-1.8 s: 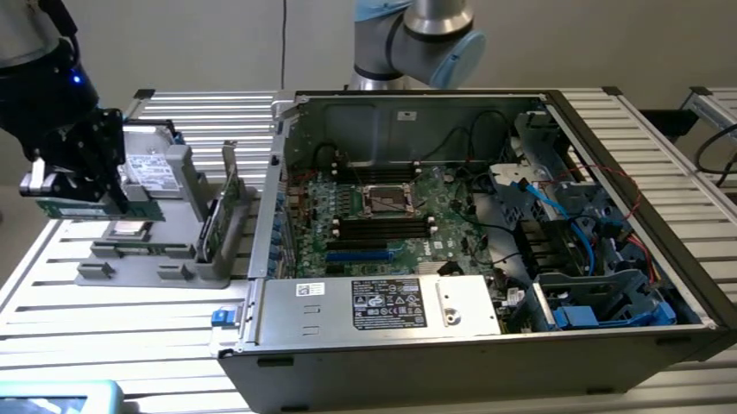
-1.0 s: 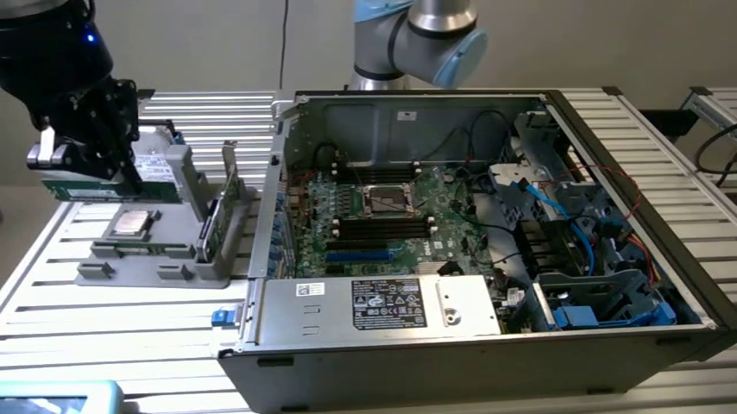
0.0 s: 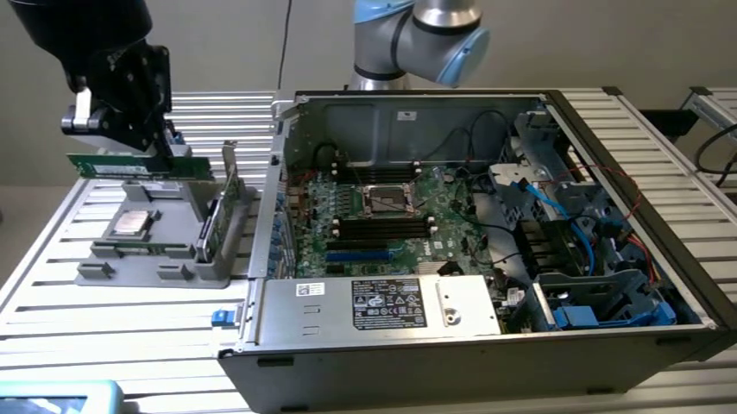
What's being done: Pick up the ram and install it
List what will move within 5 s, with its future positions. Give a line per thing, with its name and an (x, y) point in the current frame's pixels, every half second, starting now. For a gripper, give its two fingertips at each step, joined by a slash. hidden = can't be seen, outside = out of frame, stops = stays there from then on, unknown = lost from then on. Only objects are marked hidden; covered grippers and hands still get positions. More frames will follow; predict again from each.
green RAM stick: (140, 167) (164, 166) (188, 165) (212, 165) (236, 164) (261, 163) (283, 162) (303, 160) (322, 156) (340, 151) (355, 147)
gripper: (162, 166)/(160, 169) (185, 165)/(184, 168) (209, 164)/(207, 167) (232, 164)/(231, 166) (256, 163)/(255, 166) (279, 162)/(278, 165) (303, 162)/(302, 164) (325, 160)/(325, 162) (342, 155)/(342, 157) (358, 150)/(358, 152) (374, 147)/(374, 149)

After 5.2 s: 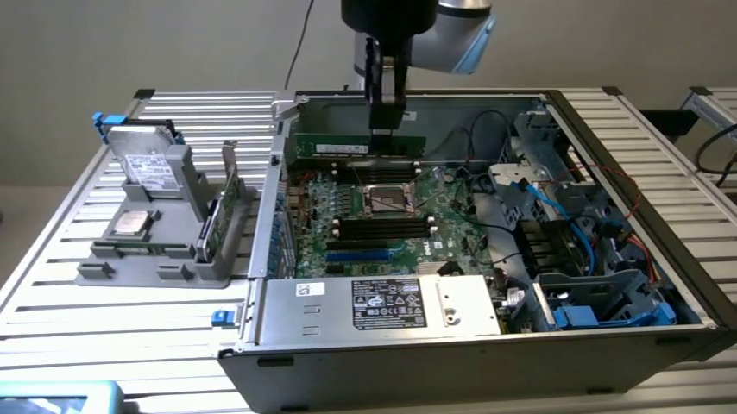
green RAM stick: (360, 146) (370, 140) (377, 136) (380, 133) (383, 130) (386, 128) (385, 130) (384, 132) (384, 134) (383, 138) (383, 142)
gripper: (379, 145)/(379, 148) (389, 140)/(389, 143) (395, 133)/(395, 135) (400, 128)/(400, 130) (403, 126)/(403, 128) (402, 126)/(402, 128) (401, 126)/(401, 128) (400, 129)/(400, 131) (399, 132)/(399, 134) (398, 136)/(399, 138) (398, 139)/(398, 141)

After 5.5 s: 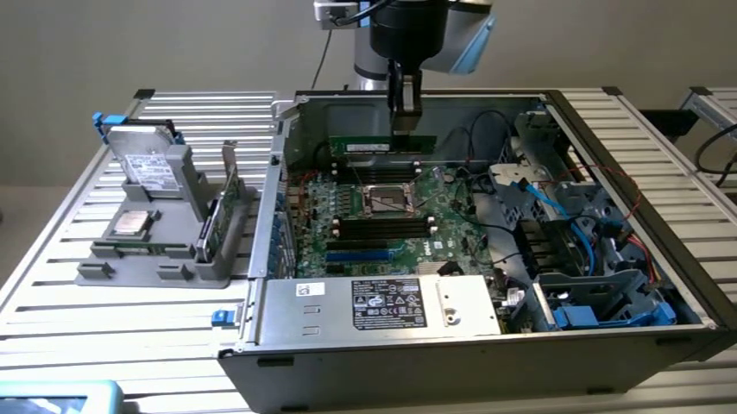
green RAM stick: (383, 146) (385, 149) (387, 151) (389, 154) (389, 156) (388, 159) (388, 163) (388, 167) (388, 170) (387, 175) (387, 176)
gripper: (398, 143)/(398, 145) (402, 147)/(402, 148) (403, 149)/(403, 151) (404, 152)/(404, 154) (404, 154)/(404, 155) (404, 157)/(404, 159) (403, 162)/(403, 164) (402, 165)/(403, 167) (402, 168)/(402, 170) (402, 173)/(402, 175) (402, 175)/(402, 177)

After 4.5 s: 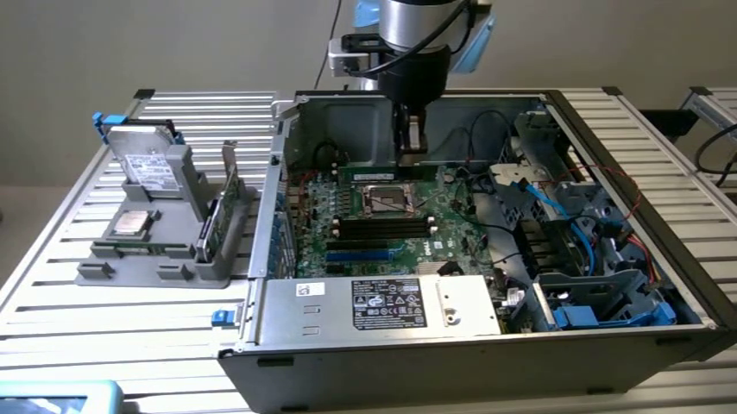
green RAM stick: (387, 175) (387, 176) (387, 179) (387, 183) (387, 187) (387, 191) (387, 196) (387, 199) (387, 203) stops
gripper: (402, 173)/(402, 175) (402, 175)/(402, 177) (401, 178)/(402, 180) (401, 182)/(401, 184) (401, 187)/(401, 188) (401, 191)/(401, 192) (401, 195)/(401, 196) (400, 199)/(400, 201) (400, 202)/(400, 204) stops

